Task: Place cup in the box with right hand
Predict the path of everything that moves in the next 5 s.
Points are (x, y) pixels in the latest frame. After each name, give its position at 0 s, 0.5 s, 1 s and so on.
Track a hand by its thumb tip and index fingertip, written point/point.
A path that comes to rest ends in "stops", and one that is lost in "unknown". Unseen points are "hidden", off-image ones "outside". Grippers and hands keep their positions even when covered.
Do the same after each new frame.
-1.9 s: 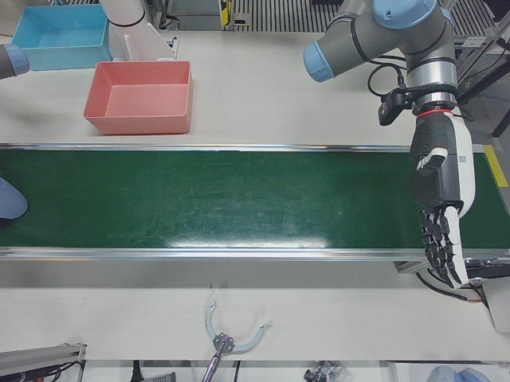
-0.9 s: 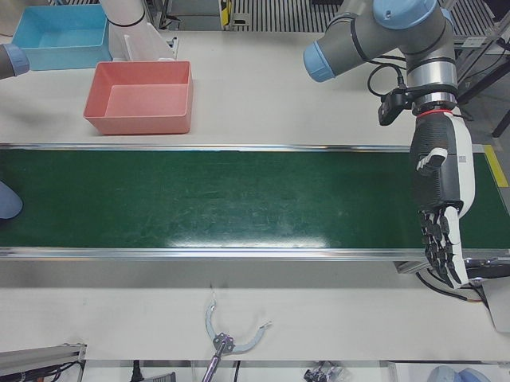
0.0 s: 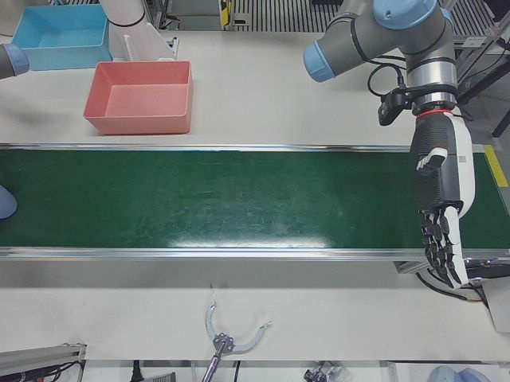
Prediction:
blue plastic cup: (0, 199) (0, 200) (0, 201) (0, 201) (1, 179) (4, 132) (36, 89) (66, 66) (85, 69) (104, 72) (113, 76)
left robot hand: outside outside outside outside outside (16, 107)/(0, 127) (33, 76)/(34, 89) (54, 56)/(68, 62) (75, 60)/(90, 67) (95, 64)/(112, 72) (104, 67)/(123, 77)

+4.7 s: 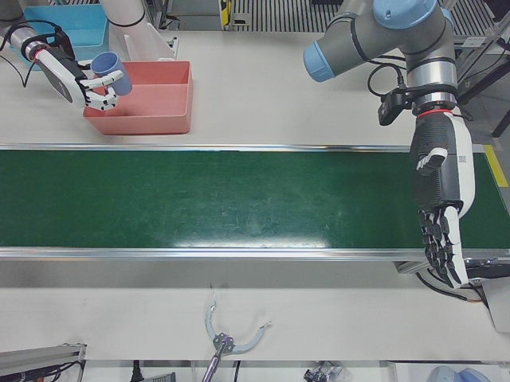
blue plastic cup: (112, 73) (114, 78) (114, 82) (110, 77) (106, 72) (129, 80) (162, 92) (170, 92) (176, 90) stops
left robot hand: (104, 65)/(122, 74) (104, 68)/(124, 80) (103, 70)/(126, 85) (98, 66)/(120, 80) (92, 62)/(115, 75) (93, 59)/(109, 77) (96, 55)/(103, 81) outside outside outside outside

